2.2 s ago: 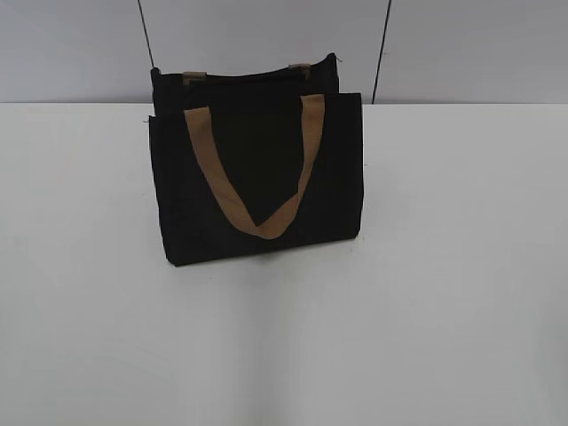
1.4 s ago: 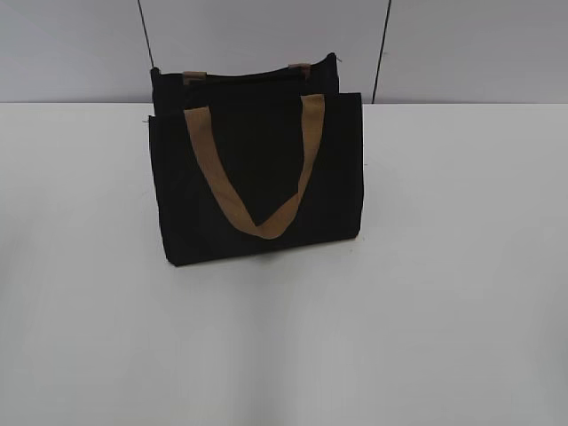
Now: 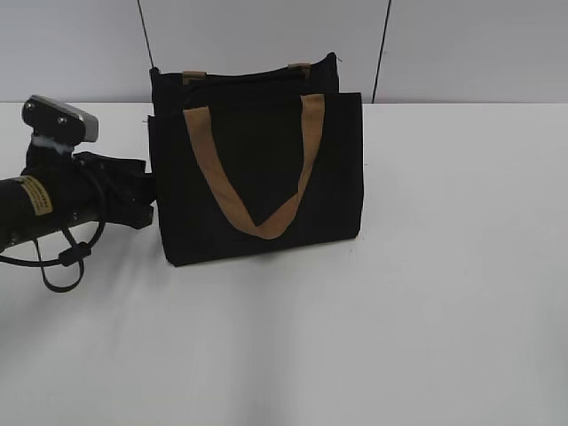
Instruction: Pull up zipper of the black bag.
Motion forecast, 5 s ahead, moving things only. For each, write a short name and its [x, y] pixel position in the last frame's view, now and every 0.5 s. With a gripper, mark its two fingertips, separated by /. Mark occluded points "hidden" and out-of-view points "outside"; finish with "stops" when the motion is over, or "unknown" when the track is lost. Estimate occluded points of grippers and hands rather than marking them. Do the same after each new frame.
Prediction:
robot's left gripper: [143, 168]/[165, 180] [166, 173]/[185, 186] [170, 180]/[186, 189] [183, 177]/[187, 180] [149, 151]/[149, 151] [109, 84]/[109, 84] [99, 68]/[99, 68] stops
robot's right gripper: outside outside outside outside outside outside outside outside [404, 188]/[437, 153] [310, 115]/[344, 96] [168, 105]/[198, 80]

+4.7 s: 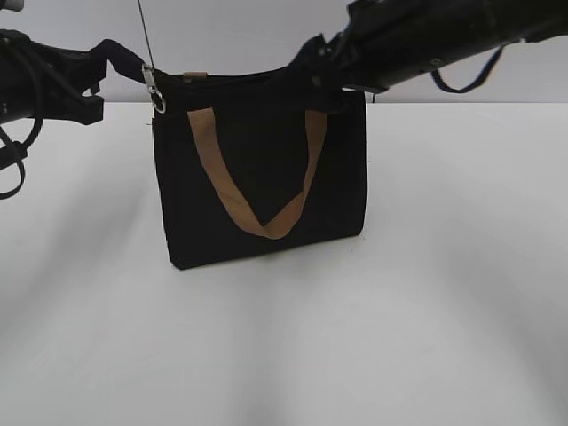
robot's right gripper: [266, 103]/[297, 84] [134, 111]/[165, 84] [135, 100]/[157, 83] [143, 111]/[165, 94] [151, 103]/[165, 92] [152, 98]/[166, 90] [162, 91]/[177, 88] [155, 88]/[173, 86] [162, 97]/[176, 94] [172, 104]/[172, 104] [175, 96]/[175, 96]

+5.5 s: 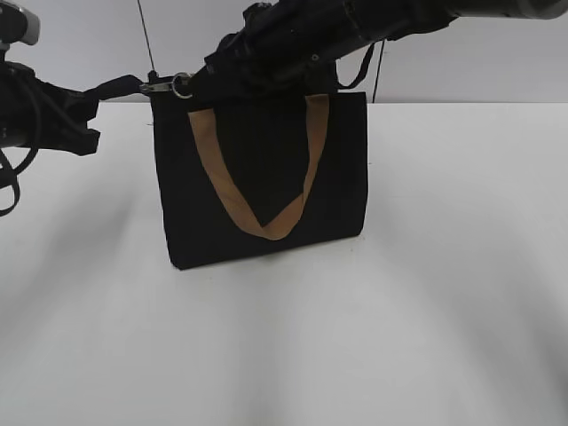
robot's left gripper: [89, 106]/[89, 106] [87, 110]/[87, 110] [84, 115]/[85, 115] [91, 76]/[91, 76] [93, 43]/[93, 43] [102, 44]/[102, 44] [106, 42]/[106, 42] [104, 35]/[105, 35] [105, 36]/[105, 36] [108, 58]/[109, 58] [104, 94]/[104, 94]
robot's right gripper: [199, 89]/[199, 89] [229, 84]/[229, 84] [260, 81]/[260, 81] [215, 80]/[223, 76] [188, 107]/[202, 97] [184, 99]/[205, 87] [186, 90]/[203, 82] [179, 106]/[196, 98] [185, 106]/[185, 106] [197, 103]/[198, 103] [212, 82]/[213, 82]

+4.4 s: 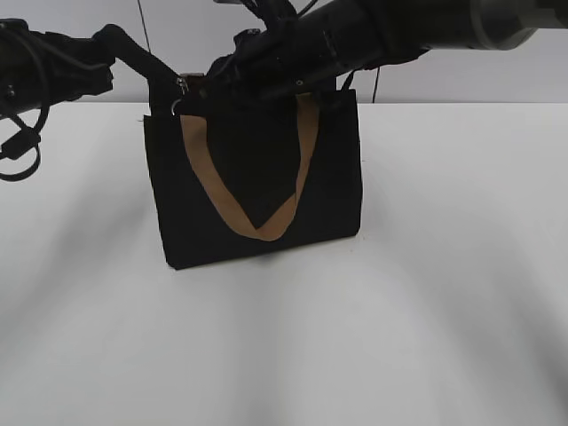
black tote bag with tan handles: [254, 163] [258, 162] [257, 164] [241, 165] [237, 165] [239, 166] stops
robot's left gripper: [108, 52]/[108, 52] [105, 87]/[105, 87] [98, 114]/[98, 114] [67, 122]/[67, 122] [65, 122]/[66, 122] [77, 120]/[92, 123] [31, 141]/[79, 141] outside outside stops
robot's right gripper: [190, 105]/[191, 105] [208, 87]/[209, 87] [218, 73]/[218, 73] [233, 74]/[233, 74] [296, 73]/[296, 73] [290, 64]/[298, 64] [347, 90]/[377, 90] [406, 94]/[441, 91] outside outside outside

